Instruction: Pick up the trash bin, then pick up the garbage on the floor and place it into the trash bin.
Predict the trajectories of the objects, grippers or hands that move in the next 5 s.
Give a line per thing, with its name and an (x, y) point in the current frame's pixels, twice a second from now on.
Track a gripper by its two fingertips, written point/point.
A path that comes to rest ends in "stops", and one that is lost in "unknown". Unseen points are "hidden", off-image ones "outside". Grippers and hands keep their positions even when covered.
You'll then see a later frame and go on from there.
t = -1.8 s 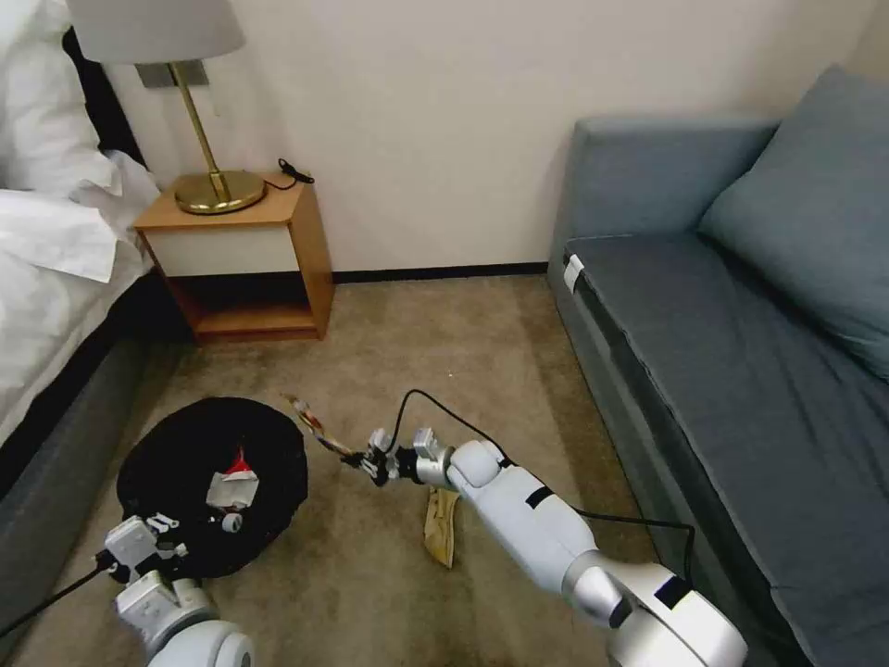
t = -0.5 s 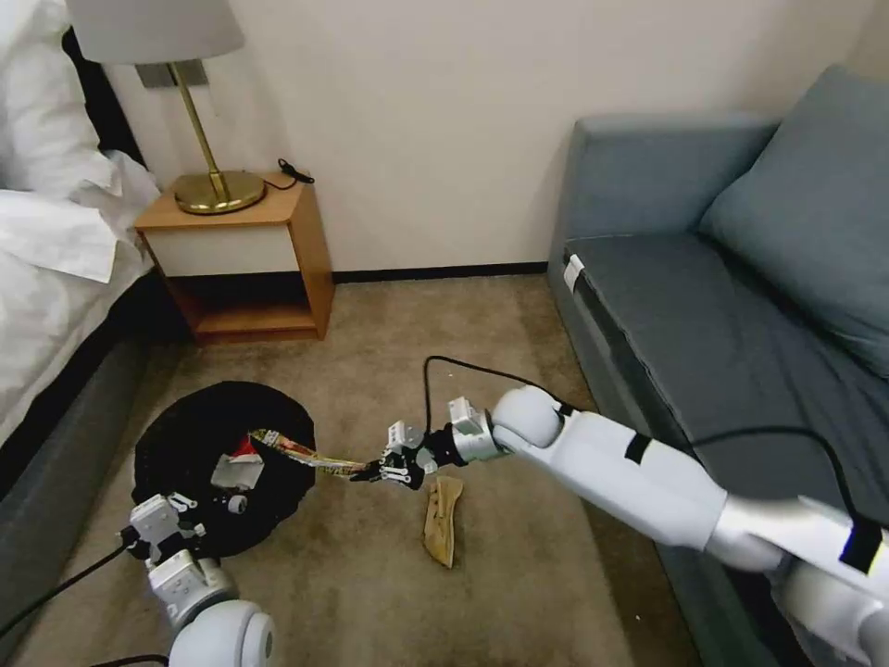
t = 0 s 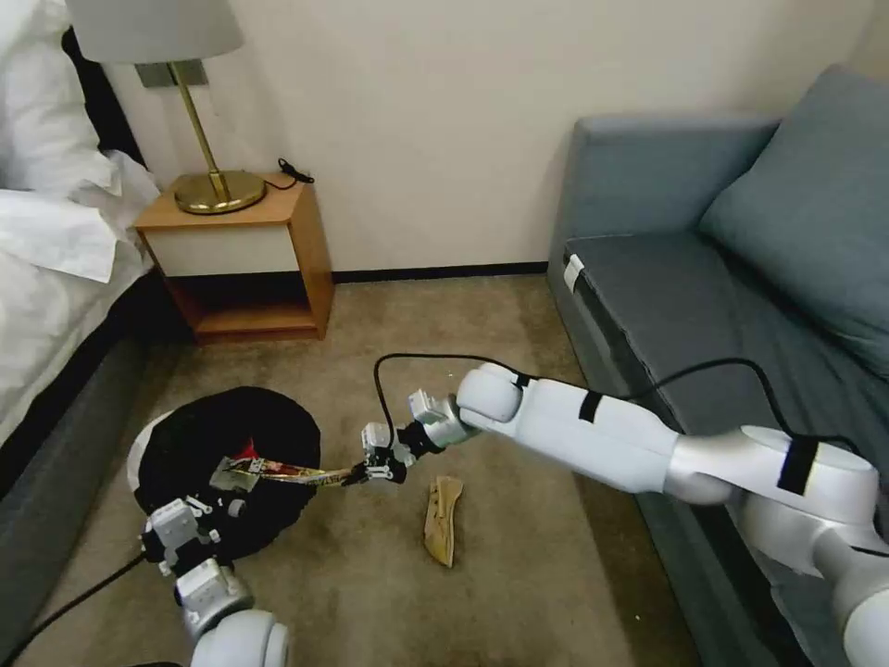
trash bin with black liner: (225, 472) (238, 488) (239, 483) (240, 478) (228, 478) (213, 479) (206, 482) (203, 484) (206, 488) stops
colorful snack wrapper: (289, 472) (275, 459) (262, 468) (249, 478) (236, 479) (225, 479) (217, 482) (213, 485) (217, 488) stops
robot's left gripper: (153, 475)/(156, 474) (172, 498)/(175, 497) (176, 488)/(179, 487) (180, 484)/(183, 483) (170, 490)/(172, 488) (152, 487)/(154, 485) (125, 493)/(128, 492) (120, 493)/(123, 491) (126, 495)/(128, 493) (128, 500)/(131, 499) (132, 498)/(135, 497)
robot's right gripper: (348, 489)/(348, 489) (327, 464)/(328, 464) (288, 464)/(288, 464) (275, 440)/(277, 471) (288, 417)/(292, 473) (354, 398)/(356, 450) (426, 479)/(427, 529) (446, 471)/(438, 516) (446, 483)/(425, 519) (446, 484)/(430, 517) (438, 496)/(433, 507)

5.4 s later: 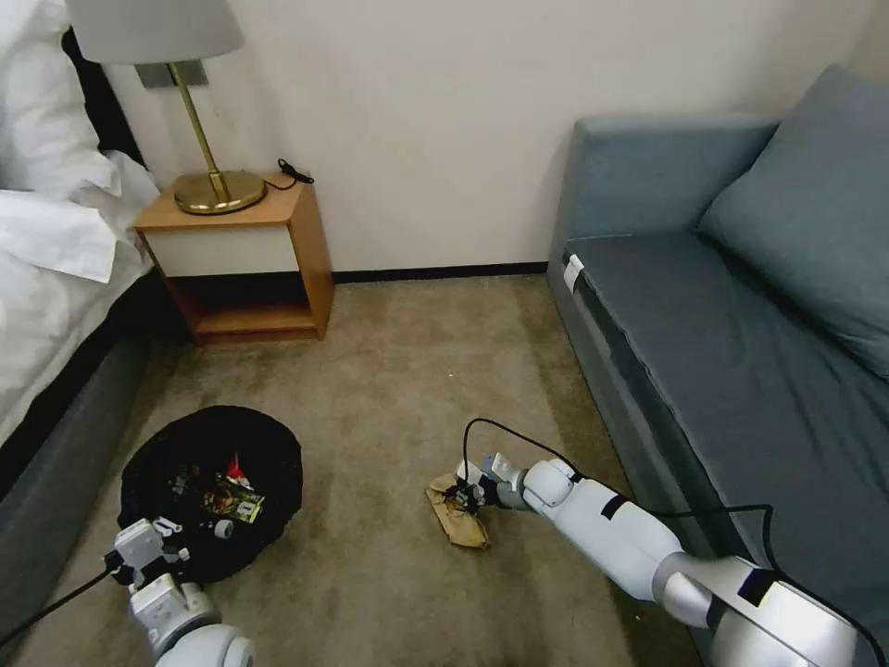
trash bin with black liner: (211, 493) (214, 498) (218, 499) (230, 492) (247, 482) (260, 476) (264, 477) (258, 476) (247, 467) (252, 463) (249, 483)
colorful snack wrapper: (222, 495) (225, 500) (229, 502) (239, 497) (252, 487) (262, 481) (261, 481) (256, 479) (258, 472) (275, 475) (271, 497)
crumpled brown paper bag: (457, 511) (455, 498) (433, 467) (382, 453) (319, 460) (281, 465) (278, 467) (264, 469) (253, 469) (261, 486) (261, 511)
robot's left gripper: (134, 505)/(136, 503) (136, 510)/(139, 509) (142, 512)/(144, 511) (156, 487)/(159, 486) (185, 482)/(187, 481) (190, 487)/(192, 486) (197, 491)/(199, 489) (194, 491)/(196, 489) (173, 489)/(175, 487) (210, 501)/(211, 499) (165, 551)/(166, 548)
robot's right gripper: (445, 493)/(445, 493) (443, 477)/(443, 477) (427, 450)/(427, 450) (343, 402)/(342, 402) (271, 413)/(271, 413) (264, 440)/(264, 441) (262, 437)/(260, 441) (273, 418)/(257, 449) (331, 379)/(303, 425) (413, 333)/(380, 365) (402, 331)/(368, 364)

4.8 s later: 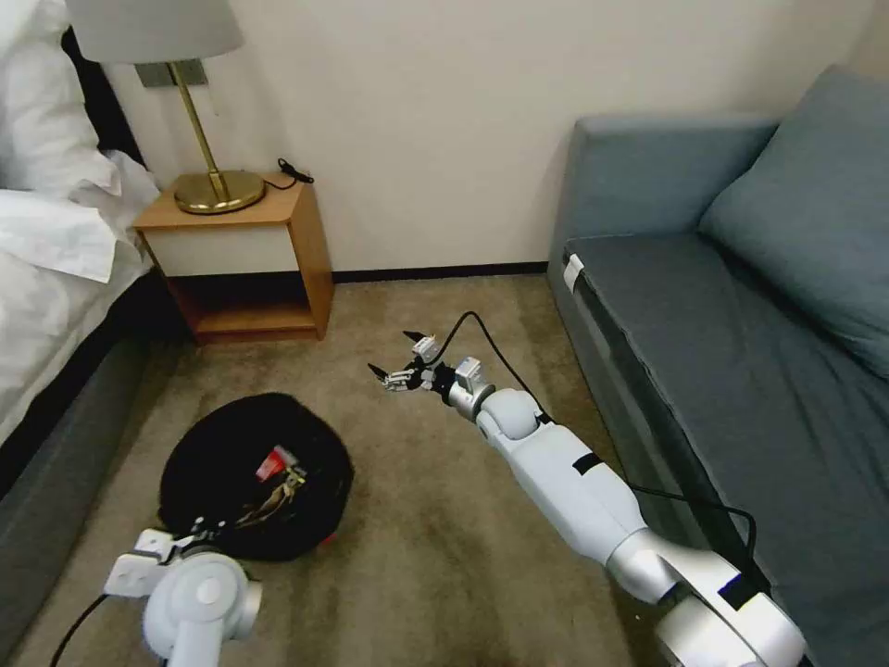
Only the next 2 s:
trash bin with black liner: (257, 477) (237, 493) (216, 510) (208, 517) (208, 517)
colorful snack wrapper: (278, 492) (261, 505) (244, 519) stops
crumpled brown paper bag: (268, 506) (251, 519) (233, 531) (227, 536) (227, 536)
robot's left gripper: (205, 529)/(206, 527) (151, 572)/(152, 570) (127, 592)/(144, 556) outside/(47, 550) (28, 454)/(120, 410)
robot's right gripper: (406, 333)/(371, 364) (402, 329)/(368, 362) (401, 330)/(365, 361) (422, 324)/(382, 350) (455, 331)/(411, 341)

